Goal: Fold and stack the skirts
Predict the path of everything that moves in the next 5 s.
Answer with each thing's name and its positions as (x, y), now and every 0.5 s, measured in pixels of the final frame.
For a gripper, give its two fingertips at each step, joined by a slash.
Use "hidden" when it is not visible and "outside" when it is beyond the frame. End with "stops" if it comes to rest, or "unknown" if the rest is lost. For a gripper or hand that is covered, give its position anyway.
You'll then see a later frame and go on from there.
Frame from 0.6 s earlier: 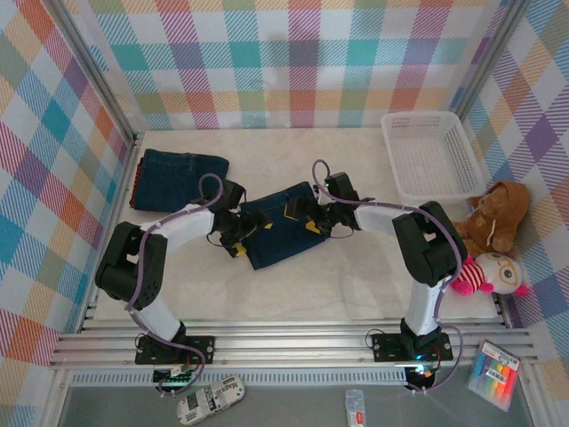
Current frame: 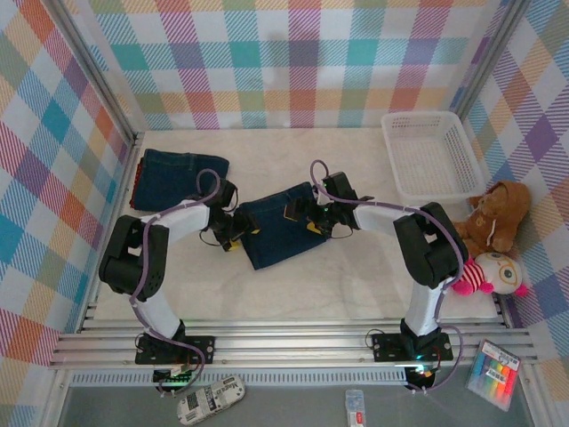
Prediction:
folded denim skirt: (283, 225) (282, 225) (280, 224) (279, 224) (276, 222) (230, 188) (210, 180) (189, 174) (178, 173) stops
robot's left gripper: (239, 243)/(255, 232) (248, 238)/(256, 232) (252, 237)/(253, 236) (246, 233)/(247, 233) (242, 220)/(242, 220) (217, 169)/(218, 169) (199, 154)/(199, 154) (168, 152)/(169, 153) (146, 160)/(147, 160) (145, 167)/(151, 166) (122, 172)/(148, 157)
robot's right gripper: (287, 215)/(308, 226) (288, 215)/(308, 226) (290, 214)/(311, 225) (287, 212)/(308, 224) (297, 207)/(320, 219) (323, 188)/(348, 199) (325, 193)/(352, 202) (322, 190)/(350, 199) (324, 192)/(352, 201) (332, 188)/(361, 197) (370, 189)/(401, 200)

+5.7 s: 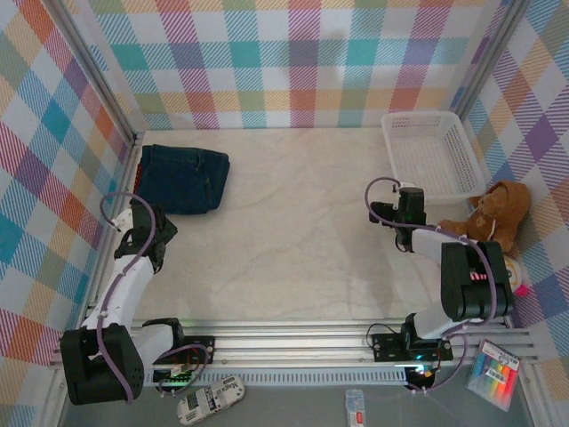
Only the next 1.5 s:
robot's left gripper: (135, 250)/(159, 226) (163, 230)/(192, 218) (176, 218)/(205, 213) (175, 215)/(205, 210)

